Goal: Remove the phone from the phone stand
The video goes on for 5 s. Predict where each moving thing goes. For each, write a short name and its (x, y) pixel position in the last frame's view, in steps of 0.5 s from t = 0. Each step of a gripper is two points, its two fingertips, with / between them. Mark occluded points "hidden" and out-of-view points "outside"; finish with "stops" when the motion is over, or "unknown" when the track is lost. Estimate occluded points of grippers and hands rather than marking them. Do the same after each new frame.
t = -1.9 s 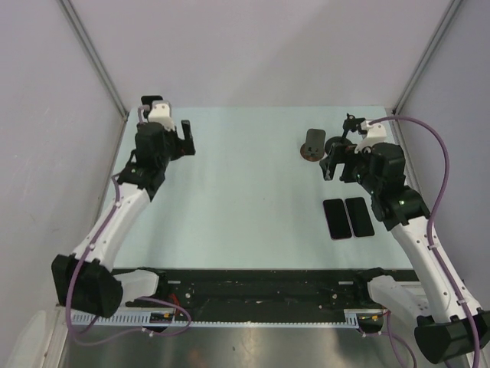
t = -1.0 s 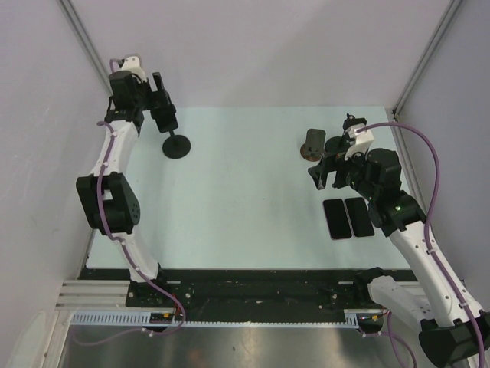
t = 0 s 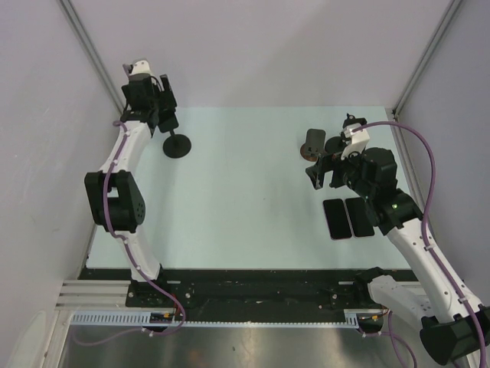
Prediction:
black smartphone: (163, 115) (163, 115) (175, 117) (207, 140) (231, 182) (235, 204) stops
black phone stand with round base: (173, 136) (173, 136) (183, 136) (215, 159) (235, 199) (235, 219) stops
robot's left gripper: (144, 103)/(169, 96) (152, 105)/(175, 99) (159, 104)/(178, 100) (202, 124)/(221, 127) (233, 161)/(241, 164) (230, 168)/(238, 172) (201, 165)/(226, 178) (182, 180)/(208, 192) (178, 187)/(205, 198) (179, 187)/(205, 199) (187, 190)/(212, 203)
robot's right gripper: (307, 169)/(332, 161) (306, 169)/(331, 161) (305, 171)/(330, 163) (289, 179)/(313, 168) (258, 206)/(279, 191) (249, 210)/(270, 196) (250, 207)/(269, 186) (231, 209)/(241, 182) (222, 208)/(228, 181) (222, 212)/(226, 188) (221, 204)/(231, 184)

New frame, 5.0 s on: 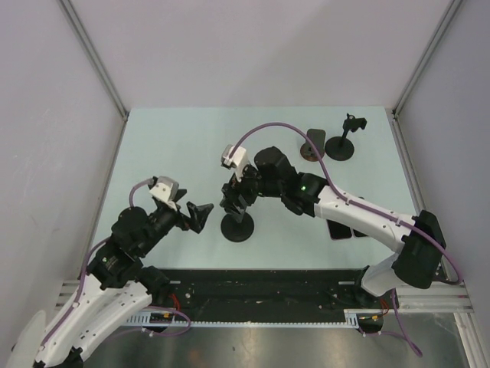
black smartphone: (237, 202) (237, 199) (237, 199) (238, 200) (238, 200) (238, 202) (238, 202) (240, 204) (245, 206) (265, 210) (299, 221)
robot's left gripper: (188, 190)/(213, 204) (200, 201)/(221, 212) (216, 195)/(232, 204) (227, 195)/(231, 197) (228, 197)/(231, 199) (228, 200)/(230, 202) (226, 199)/(228, 202) (225, 198)/(227, 200) (223, 192)/(227, 195) (210, 182)/(229, 195) (183, 177)/(209, 188)
robot's right gripper: (221, 203)/(232, 183) (224, 190)/(243, 178) (224, 189)/(244, 178) (224, 189)/(245, 178) (227, 190)/(246, 178) (229, 193)/(246, 180) (229, 195)/(245, 180) (230, 198)/(244, 183) (226, 209)/(237, 192) (256, 198)/(272, 185) (286, 210)/(306, 204)

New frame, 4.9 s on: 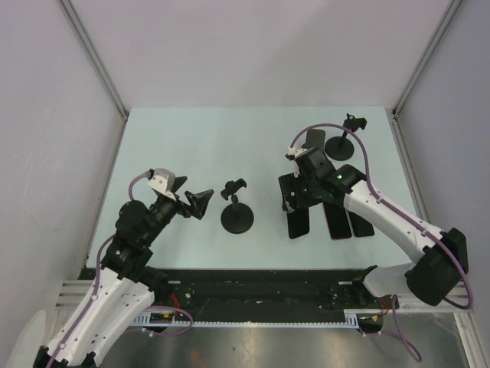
black smartphone: (298, 220) (310, 228) (309, 226) (309, 224) (309, 224) (312, 222) (315, 221) stops
robot's left gripper: (187, 177)/(212, 189) (173, 179)/(201, 187) stops
robot's right gripper: (285, 208)/(305, 201) (297, 217)/(316, 212) (296, 215)/(315, 210) (295, 213)/(316, 208) (295, 213)/(315, 208) (300, 210)/(319, 207) (303, 209)/(323, 206) (304, 211)/(327, 207) (267, 192)/(287, 181) (242, 187)/(254, 176) (243, 183)/(245, 181)

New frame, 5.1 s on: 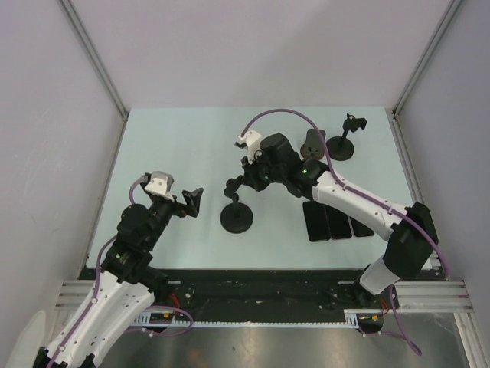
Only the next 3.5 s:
black phone stand with round base: (237, 207) (261, 171) (279, 146) (286, 139) stops
robot's left gripper: (174, 179)/(201, 188) (174, 179)/(202, 188) (174, 179)/(201, 188) (173, 179)/(201, 188) (172, 180)/(200, 188) (125, 172)/(158, 172) (92, 186)/(124, 179) (81, 193)/(113, 185)
robot's right gripper: (244, 180)/(244, 180) (281, 145)/(281, 145) (298, 120)/(299, 120) (303, 117)/(304, 117) (293, 110)/(318, 109) (362, 111)/(397, 119) (415, 162)/(451, 178) (411, 168)/(444, 185)

